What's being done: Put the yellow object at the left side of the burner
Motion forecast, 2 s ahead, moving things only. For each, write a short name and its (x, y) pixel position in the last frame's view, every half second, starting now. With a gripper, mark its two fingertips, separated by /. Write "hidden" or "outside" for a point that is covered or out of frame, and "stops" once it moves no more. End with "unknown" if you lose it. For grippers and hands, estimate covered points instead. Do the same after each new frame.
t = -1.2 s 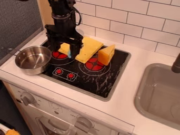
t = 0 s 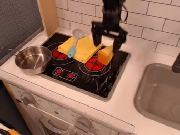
yellow cheese wedge: (106, 55) (108, 52) (100, 48) (79, 43) (59, 37)
black robot gripper: (96, 46)/(114, 53) (101, 48)/(116, 54) (95, 48)/(108, 53) (74, 44)/(86, 48) (53, 40)/(65, 44)

